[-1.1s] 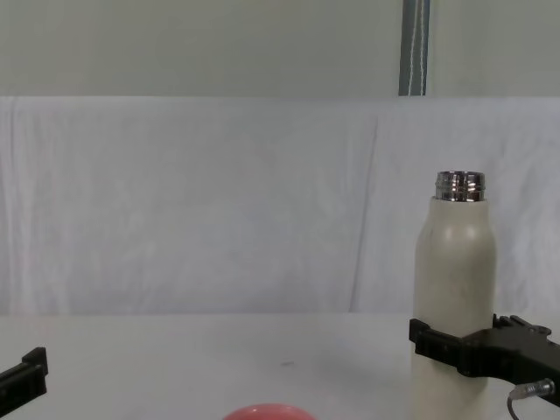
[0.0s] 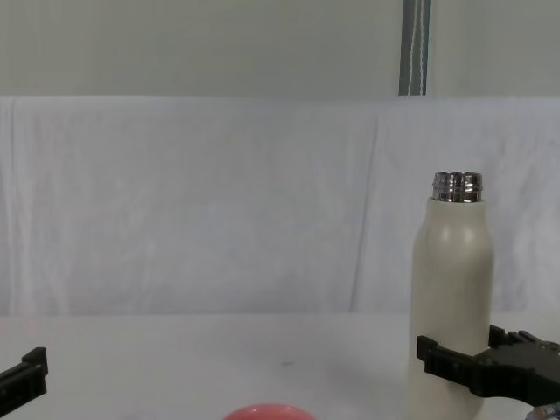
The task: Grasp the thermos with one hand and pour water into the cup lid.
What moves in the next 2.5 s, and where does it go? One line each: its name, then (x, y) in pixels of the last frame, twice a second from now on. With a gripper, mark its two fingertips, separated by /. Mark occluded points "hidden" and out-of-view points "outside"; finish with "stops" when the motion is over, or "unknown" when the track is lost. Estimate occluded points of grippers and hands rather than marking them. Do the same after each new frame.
right gripper: (423, 347)/(492, 336) (442, 352)/(509, 339) (477, 334)/(548, 322) (488, 330)/(558, 321) (476, 345)/(554, 332) (464, 360)/(545, 337)

